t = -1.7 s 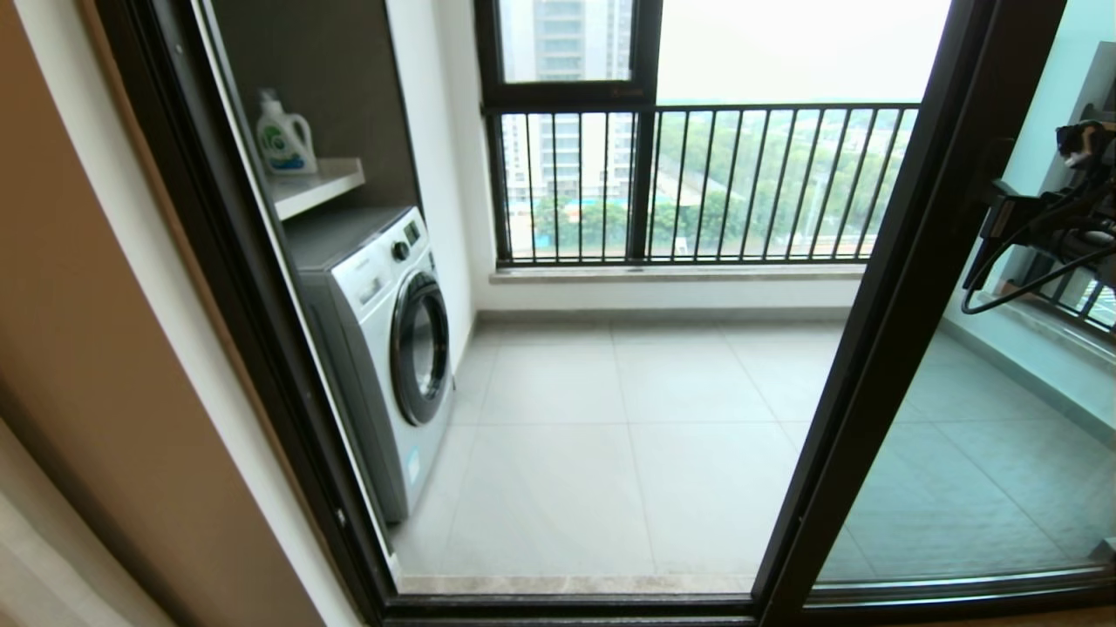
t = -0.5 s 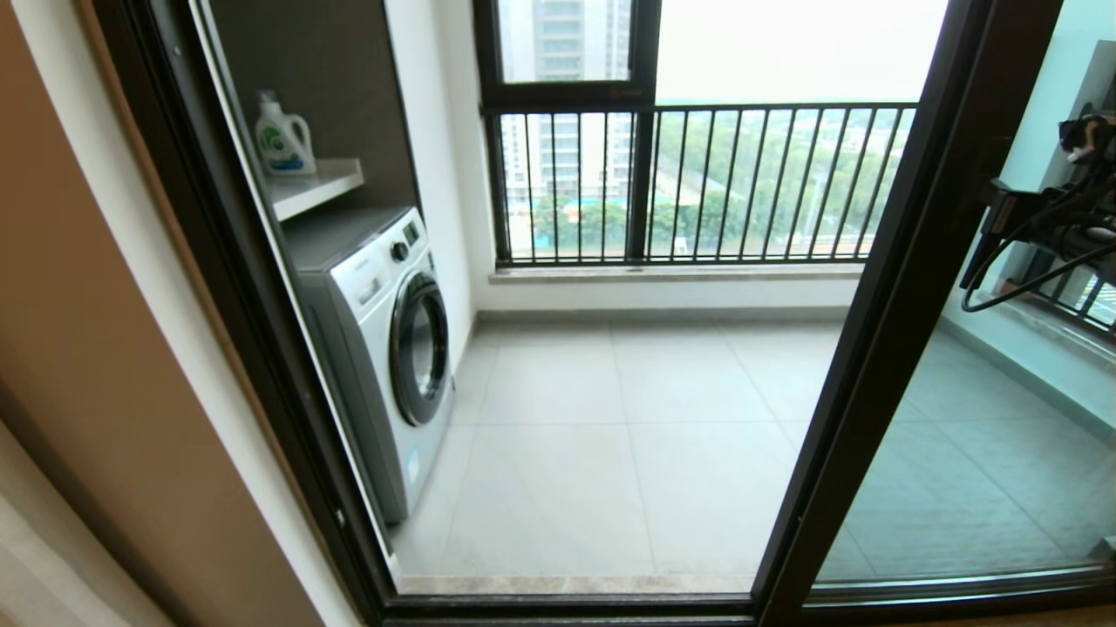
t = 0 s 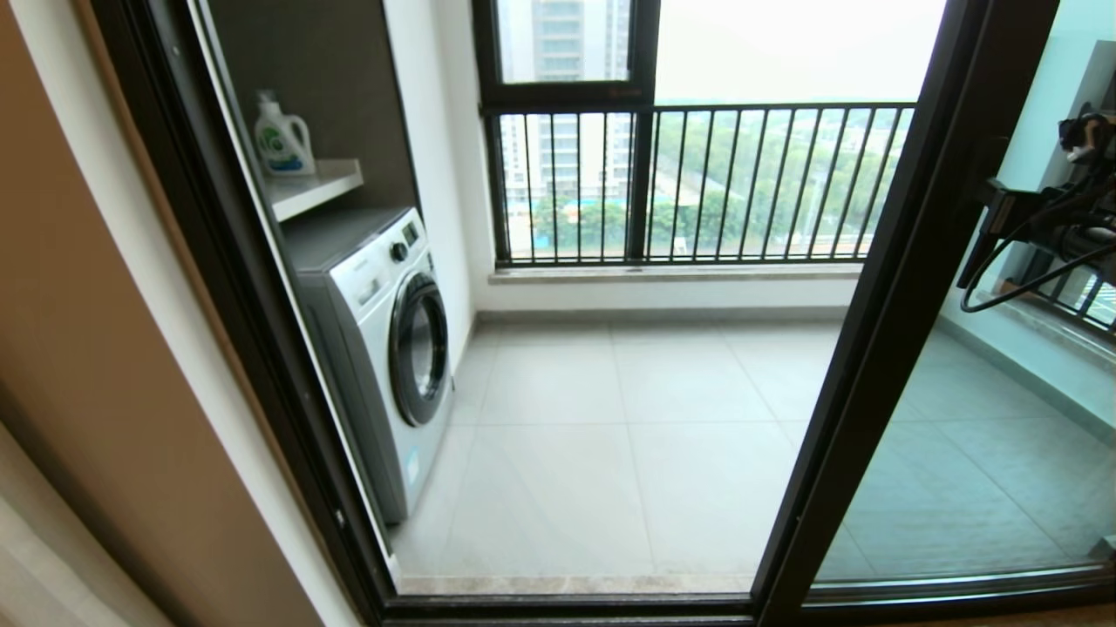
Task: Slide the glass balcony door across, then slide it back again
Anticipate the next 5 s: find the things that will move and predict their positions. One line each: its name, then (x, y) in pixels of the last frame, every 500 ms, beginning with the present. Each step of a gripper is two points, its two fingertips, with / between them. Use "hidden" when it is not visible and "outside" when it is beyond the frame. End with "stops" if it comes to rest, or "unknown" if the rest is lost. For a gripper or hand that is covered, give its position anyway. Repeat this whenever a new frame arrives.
black-framed sliding glass door: (994, 331) (989, 331) (980, 330) (965, 328) (945, 326) (922, 322) (900, 318) (875, 313) (849, 307) (825, 303) (811, 302)
right gripper: (983, 204)/(990, 195) (969, 204)/(976, 195) (943, 204)/(950, 195) (903, 206)/(910, 197) (855, 208)/(861, 200) (799, 211)/(806, 202) (746, 215)/(753, 206) (686, 219)/(693, 210) (621, 225)/(628, 217) (583, 239)/(590, 231) (614, 239)/(621, 230)

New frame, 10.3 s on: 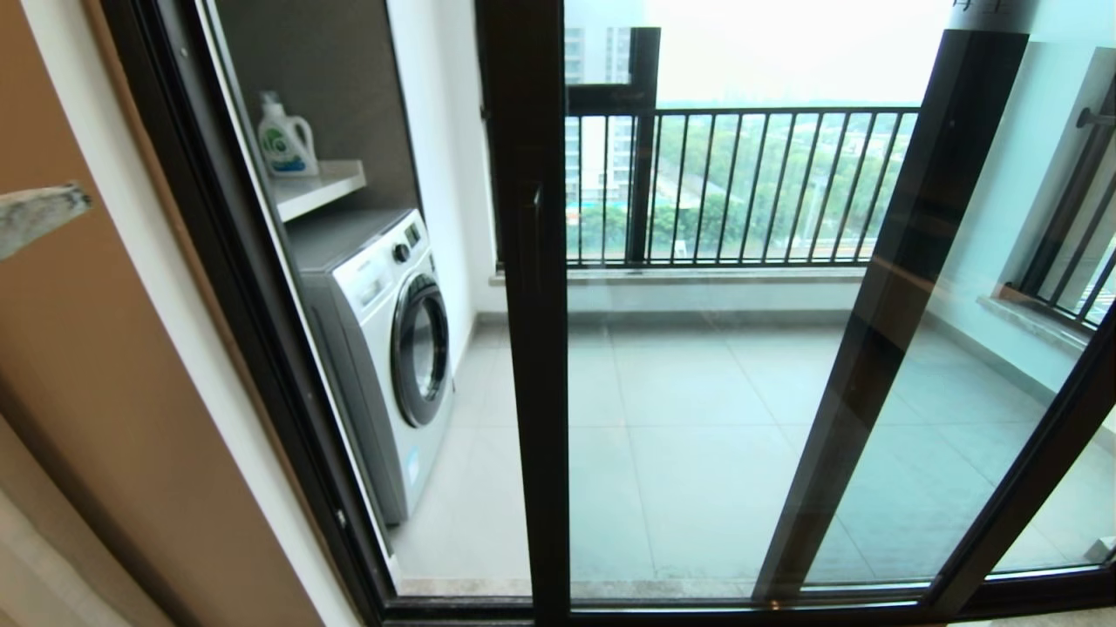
black-framed sliding glass door: (809, 301) (809, 301) (809, 301) (809, 301) (809, 301) (806, 301) (802, 301) (789, 300) (770, 298) (751, 297) (731, 297)
left gripper: (87, 202)/(78, 190) (382, 230)/(374, 223) (525, 228)/(516, 223) (558, 234)/(549, 230) (559, 226)/(551, 223) (541, 216)/(532, 213) (534, 217)/(526, 214) (509, 217)/(501, 214) (472, 216)/(463, 213) (440, 215)/(431, 212) (410, 214)/(401, 210)

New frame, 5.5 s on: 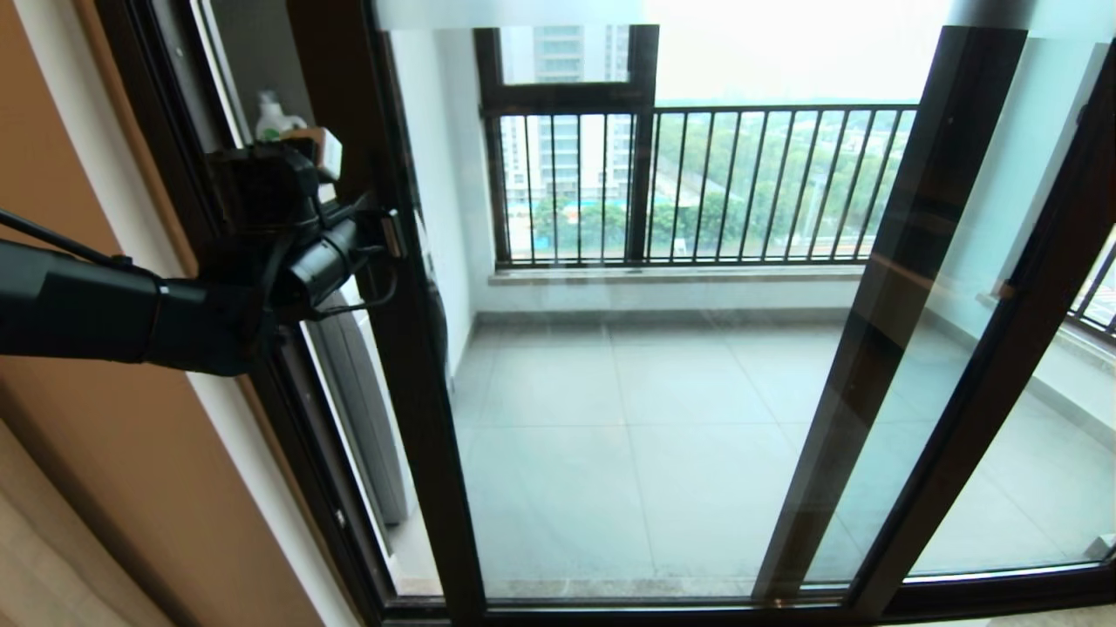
black-framed sliding glass door: (710, 296) (671, 295) (634, 294) (602, 293) (586, 293) stops
left gripper: (378, 212)/(370, 209) (331, 213)/(322, 210) (284, 214)/(276, 211) (245, 214)/(236, 211) (224, 214)/(215, 211) (218, 218)/(209, 214) (208, 237)/(200, 231) (198, 255)/(190, 248) (86, 318)/(79, 310) outside outside

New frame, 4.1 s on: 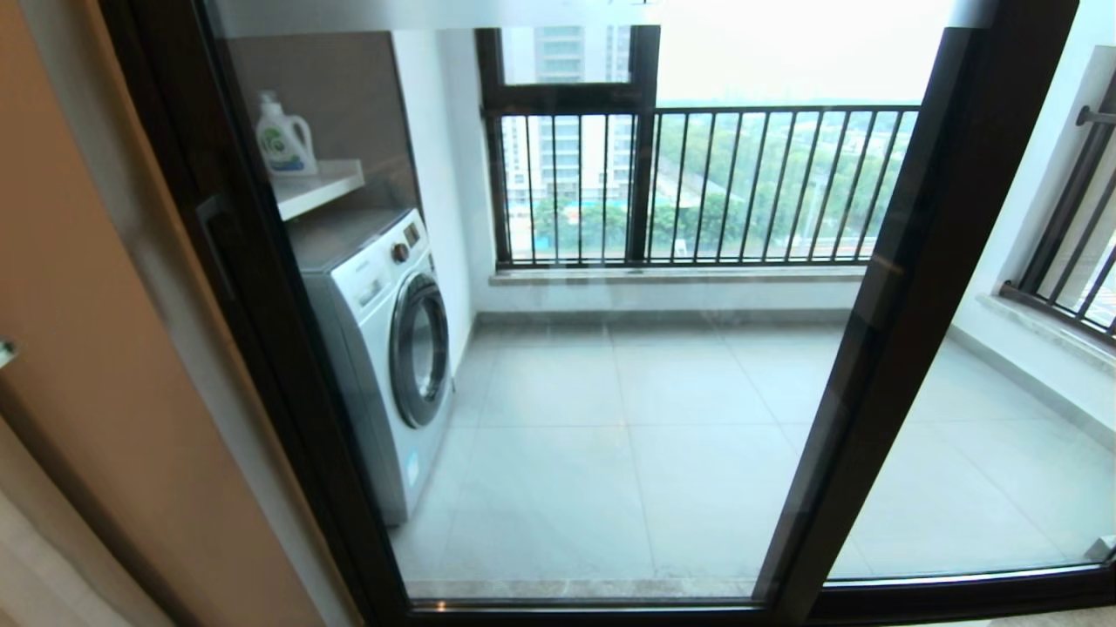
left gripper: (16, 352)/(9, 345) outside outside outside outside (99, 367)/(90, 354) (225, 283)/(218, 275) (201, 286)/(194, 279) (205, 280)/(198, 273) (203, 273)/(196, 266) (199, 273)/(192, 267)

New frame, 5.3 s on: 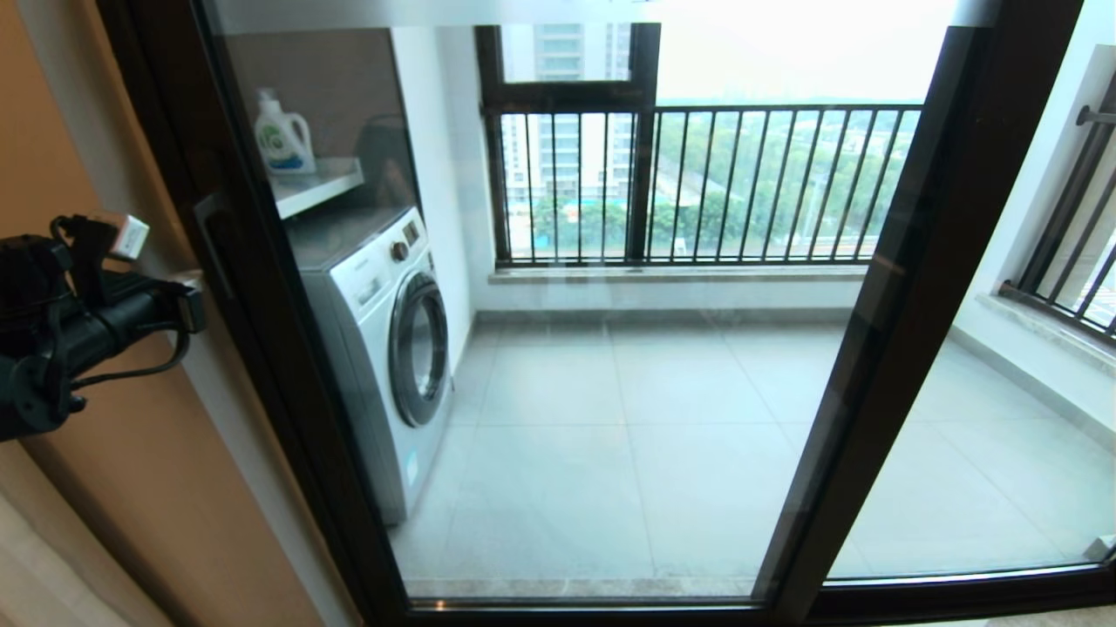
left gripper: (204, 279)/(197, 273) (233, 271)/(226, 265) (263, 262)/(254, 257) (277, 250)/(268, 245) (289, 237)/(280, 232) (286, 274)/(278, 267) (221, 363)/(213, 352) (147, 425)/(138, 411) outside outside outside

